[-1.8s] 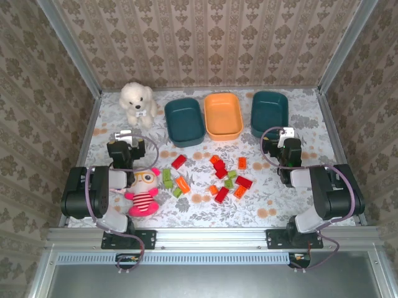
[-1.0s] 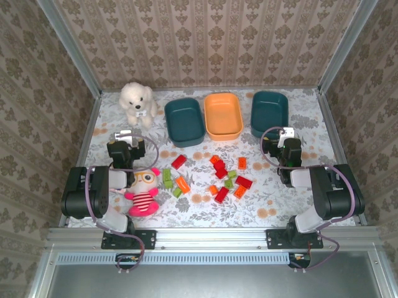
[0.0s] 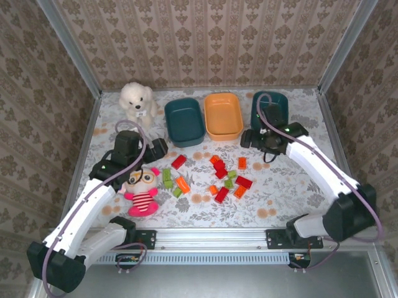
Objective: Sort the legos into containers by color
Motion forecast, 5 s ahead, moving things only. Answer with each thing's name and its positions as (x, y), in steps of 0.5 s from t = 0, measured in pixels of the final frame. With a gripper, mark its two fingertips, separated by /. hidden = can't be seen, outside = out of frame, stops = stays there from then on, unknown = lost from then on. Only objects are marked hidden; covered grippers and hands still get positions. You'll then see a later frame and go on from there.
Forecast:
orange lego brick: (242, 163) (242, 163) (248, 142) (257, 125) (264, 119) (265, 120) hidden hidden hidden hidden hidden
long green lego brick: (167, 174) (167, 174) (167, 174) (167, 174) (167, 174) (167, 174) (167, 174) (167, 174) (168, 173) (168, 173) (177, 134)
robot's left gripper: (141, 152)/(162, 144) (155, 159)/(174, 153) (156, 159)/(175, 153) (160, 160)/(179, 154) (159, 161)/(179, 155) (160, 176)/(175, 169) (163, 171)/(175, 168) (160, 174)/(173, 172) (165, 176)/(174, 174) (165, 175)/(172, 174) (172, 126)/(178, 125)
robot's right gripper: (246, 142)/(266, 147) (238, 162)/(251, 164) (240, 163)/(246, 164) (264, 108)/(270, 111) (260, 119)/(270, 124) (250, 101)/(263, 105) (230, 133)/(242, 137) (216, 142)/(226, 144) (215, 142)/(226, 145) (216, 142)/(226, 145) (217, 135)/(227, 138)

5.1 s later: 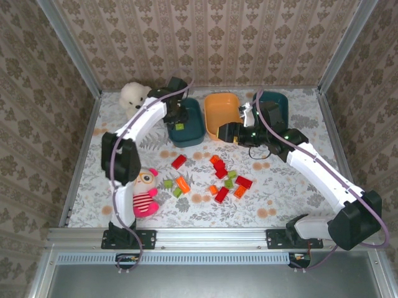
small orange lego brick: (215, 160) (215, 160) (215, 160) (215, 160) (215, 160) (215, 160) (215, 159) (222, 155) (253, 136) (271, 124) hidden
robot's left gripper: (176, 122)/(181, 121) (179, 123)/(187, 121) (176, 117)/(188, 114) (157, 147)/(169, 140) (149, 165)/(160, 158) (149, 166)/(161, 158) (150, 166)/(162, 159) (153, 165)/(165, 158) (173, 154)/(185, 149) (177, 153)/(190, 149) (176, 154)/(189, 150)
robot's right gripper: (217, 134)/(227, 137) (226, 146)/(238, 149) (232, 163)/(245, 162) (229, 171)/(242, 169) (215, 164)/(231, 160) (208, 161)/(224, 154) (209, 163)/(220, 158) (212, 157)/(219, 154) (262, 117)/(270, 118) (265, 123)/(274, 125) (264, 112)/(278, 116)

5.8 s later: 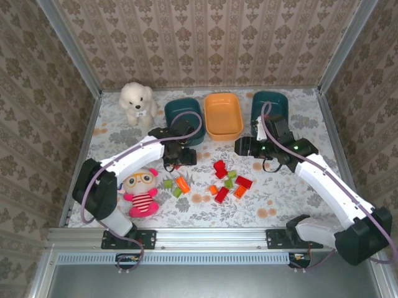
red lego brick: (178, 162) (179, 163) (180, 164) (196, 138) (219, 123) (225, 122) stops
robot's left gripper: (174, 163)/(191, 162) (170, 157)/(183, 160) (177, 161)/(184, 163) (190, 145)/(196, 146) (221, 113)/(226, 113) (219, 119)/(228, 117) (209, 93)/(219, 89) (166, 140)/(178, 135) (160, 165)/(172, 160) (165, 168)/(178, 164) (166, 169)/(178, 166)
robot's right gripper: (237, 147)/(251, 148) (227, 150)/(240, 152) (226, 150)/(240, 152) (230, 144)/(245, 147) (241, 133)/(256, 138) (248, 137)/(263, 142) (246, 137)/(264, 142) (225, 153)/(242, 150) (219, 170)/(236, 165) (237, 187)/(254, 188) (236, 185)/(250, 192)

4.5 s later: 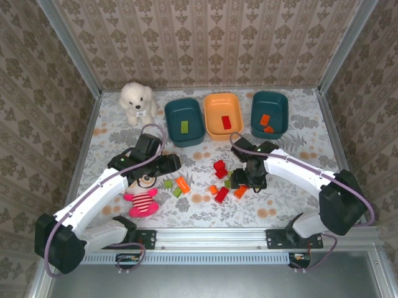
orange lego brick: (240, 192) (240, 192) (241, 192) (248, 180) (271, 125) (272, 124) (274, 123) (274, 123) (274, 123) hidden hidden
robot's left gripper: (165, 168)/(178, 164) (166, 169)/(178, 166) (167, 170)/(179, 167) (167, 169)/(179, 167) (169, 163)/(182, 160) (167, 161)/(180, 157) (165, 165)/(178, 161) (160, 180)/(171, 174) (164, 183)/(168, 173) (168, 188)/(171, 177) (169, 186)/(170, 180)
robot's right gripper: (237, 187)/(254, 188) (236, 185)/(250, 192) (238, 188)/(249, 196) (242, 181)/(246, 184) (273, 117)/(277, 120) (274, 113)/(279, 116) (269, 111)/(280, 116) (231, 112)/(244, 115) (229, 137)/(242, 139) (222, 144)/(235, 145) (220, 147)/(232, 148)

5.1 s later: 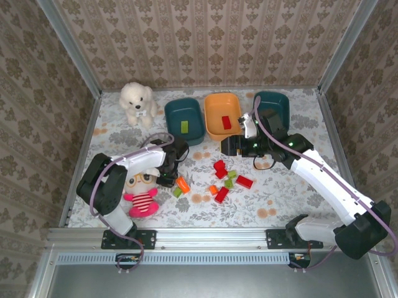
long orange lego brick: (182, 184) (182, 184) (182, 184) (182, 184) (182, 184) (182, 184) (184, 183) (216, 152) (256, 112) (263, 106) (262, 109)
robot's left gripper: (168, 184)/(169, 180) (171, 136)/(173, 134) (177, 133)/(180, 131) (175, 138)/(183, 135) (154, 130)/(166, 123) (126, 172)/(139, 159) (130, 174)/(142, 162) (157, 172)/(170, 163) (180, 159)/(194, 153) (181, 162)/(196, 157) (170, 184)/(186, 180)
robot's right gripper: (221, 148)/(232, 148) (221, 147)/(233, 148) (221, 147)/(233, 148) (219, 151)/(232, 152) (188, 179)/(202, 173) (174, 189)/(188, 182) (178, 183)/(184, 180) (231, 120)/(238, 121) (262, 100)/(267, 103) (259, 101)/(268, 107) (246, 91)/(257, 97)

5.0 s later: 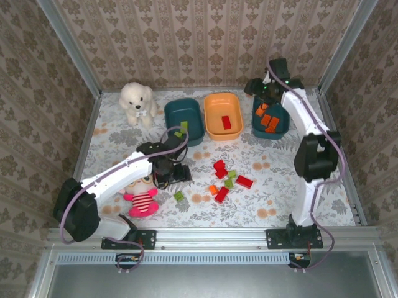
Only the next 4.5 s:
small green lego brick: (178, 196) (178, 196) (178, 194) hidden hidden (183, 118) stops
red lego brick: (244, 182) (244, 182) (244, 182) (244, 182) (244, 182) (244, 182) (244, 182) (244, 182) (244, 181) (241, 145)
robot's left gripper: (170, 183)/(186, 180) (169, 198)/(186, 192) (177, 198)/(181, 196) (179, 139)/(184, 137) (179, 113)/(184, 112) (178, 120)/(187, 118) (175, 112)/(186, 108) (177, 143)/(189, 140) (174, 143)/(186, 140) (173, 145)/(185, 143)
robot's right gripper: (247, 91)/(258, 97) (227, 130)/(239, 134) (230, 133)/(242, 137) (232, 135)/(245, 137) (234, 141)/(247, 143) (240, 161)/(255, 165) (245, 179)/(260, 191) (243, 167)/(246, 186) (242, 173)/(242, 189) (244, 152)/(245, 157)

